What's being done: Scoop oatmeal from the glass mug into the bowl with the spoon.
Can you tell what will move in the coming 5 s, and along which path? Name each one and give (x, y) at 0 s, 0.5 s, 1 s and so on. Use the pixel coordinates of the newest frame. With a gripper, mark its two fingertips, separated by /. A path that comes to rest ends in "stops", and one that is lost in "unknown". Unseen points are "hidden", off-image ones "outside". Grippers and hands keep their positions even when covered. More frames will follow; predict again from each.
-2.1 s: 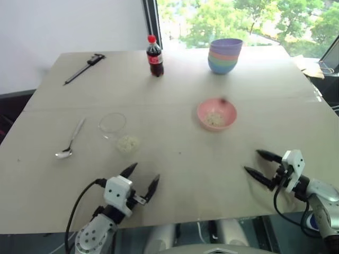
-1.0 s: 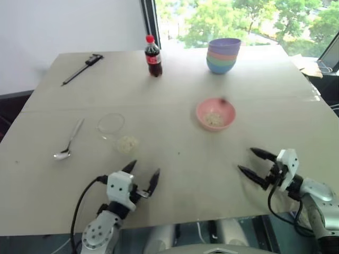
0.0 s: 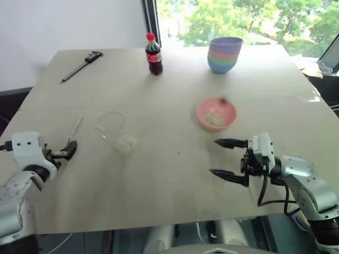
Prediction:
metal spoon: (71, 141) (71, 141) (65, 140) (62, 90) (124, 46) (182, 77) (186, 78) (188, 78) (195, 77) (209, 83) (213, 84)
glass mug: (119, 133) (119, 133) (119, 133) (118, 133) (115, 133) (115, 133) (115, 133) (115, 133) (115, 134) (112, 134) (112, 134)
left gripper: (49, 148)/(76, 141) (56, 141)/(76, 140) (64, 142)/(67, 142) (63, 95)/(65, 96) (122, 51)/(126, 53) (173, 80)/(177, 83) (177, 82)/(181, 85) (171, 80)/(178, 86) (129, 78)/(148, 93) (58, 134)/(78, 139) (74, 131)/(92, 136)
right gripper: (209, 170)/(214, 141) (209, 167)/(215, 138) (209, 164)/(216, 137) (206, 147)/(215, 123) (200, 98)/(213, 82) (186, 54)/(200, 51) (185, 53)/(195, 52) (190, 52)/(193, 52) (203, 52)/(206, 51) (218, 61)/(221, 60) (222, 62)/(224, 61)

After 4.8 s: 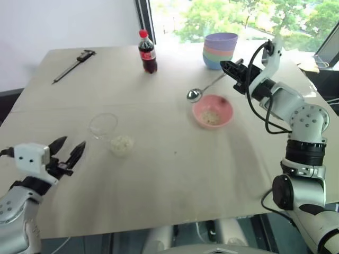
metal spoon: (211, 84) (215, 85) (216, 85) (199, 76) (177, 86) (169, 103) (164, 116) (169, 112) (177, 103) (181, 97) (185, 93)
glass mug: (112, 134) (112, 134) (110, 137) (131, 123) (151, 117) (156, 118) (160, 119) (160, 119) (163, 117) (166, 115) (167, 114)
left gripper: (67, 136)/(86, 141) (85, 123)/(101, 130) (94, 122)/(99, 125) (115, 109)/(119, 112) (136, 102)/(139, 106) (144, 102)/(147, 105) (150, 101)/(152, 105) (153, 99)/(154, 104) stops
right gripper: (220, 62)/(222, 61) (224, 62)/(227, 61) (225, 63)/(228, 62) (207, 50)/(210, 49) (181, 59)/(183, 58) (165, 83)/(167, 81) (154, 103)/(157, 99) (165, 92)/(168, 90) (181, 80)/(184, 79) (189, 75)/(192, 74) (194, 73)/(196, 72)

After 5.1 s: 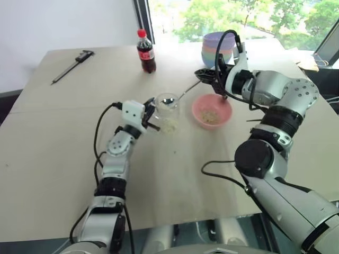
metal spoon: (185, 92) (186, 83) (208, 84) (224, 94) (222, 85) (211, 83) (186, 70) (179, 96) (175, 111) stops
left gripper: (154, 97)/(156, 103) (153, 97)/(156, 102) (153, 97)/(155, 102) (150, 97)/(153, 102) (149, 98)/(151, 103) (149, 99)/(152, 104) (154, 102)/(156, 107) (155, 102)/(157, 107) (154, 103)/(158, 109) (150, 107)/(161, 116) (138, 116)/(153, 124)
right gripper: (194, 73)/(197, 71) (197, 66)/(199, 64) (221, 70)/(223, 68) (237, 80)/(239, 78) (224, 65)/(227, 63) (209, 66)/(211, 63) (189, 41)/(193, 39) (176, 57)/(188, 52) (170, 65)/(187, 58) (172, 61)/(190, 54) (201, 79)/(217, 69)

